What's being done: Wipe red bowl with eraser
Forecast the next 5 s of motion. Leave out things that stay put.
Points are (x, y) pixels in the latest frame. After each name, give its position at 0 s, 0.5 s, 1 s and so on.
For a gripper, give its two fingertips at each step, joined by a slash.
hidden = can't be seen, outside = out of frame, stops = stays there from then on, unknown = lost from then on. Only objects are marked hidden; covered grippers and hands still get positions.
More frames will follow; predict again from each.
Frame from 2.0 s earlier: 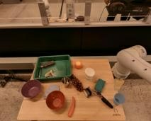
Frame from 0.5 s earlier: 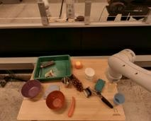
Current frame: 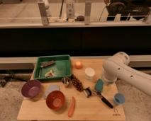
robot's right gripper: (106, 92)/(101, 75) (103, 94)/(98, 77) (101, 94)/(96, 77) (93, 83)/(87, 68) (82, 74)/(75, 61) (73, 67)/(64, 55) (67, 63)/(59, 53) (65, 64)/(57, 54) (65, 66)/(57, 56) (65, 67)/(57, 57) (63, 67)/(54, 57)

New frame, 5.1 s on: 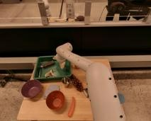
robot's right gripper: (62, 67)/(54, 57) (60, 65)/(51, 57) (57, 63)/(51, 58) (56, 63)/(50, 58) (56, 64)/(49, 58) (56, 64)/(49, 59) (55, 64)/(50, 59) (53, 62)/(52, 62) (52, 61)/(52, 60) (54, 60)/(53, 60) (56, 61)/(56, 60)

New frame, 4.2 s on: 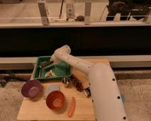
dark rectangular eraser: (48, 64) (48, 64) (49, 64) (50, 65) (51, 65) (51, 65) (52, 66) (53, 66) (53, 67) (52, 68) (52, 71)
robot's right gripper: (53, 61)/(52, 60) (54, 60)/(54, 60) (57, 62)/(56, 61) (62, 64)/(61, 63) (65, 65)/(64, 64) (64, 63)/(63, 63) (62, 63)/(62, 63) (59, 62)/(59, 62) (58, 62)/(58, 61) (59, 61)/(58, 61) (60, 65)/(59, 65)

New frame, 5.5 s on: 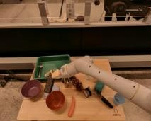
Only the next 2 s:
dark rectangular eraser: (49, 84) (53, 87) (56, 91) (58, 94) (58, 94)
robot's right gripper: (56, 74)/(55, 74) (58, 78)/(57, 78) (61, 81)/(60, 81) (62, 84)/(61, 85) (63, 86)/(62, 86)

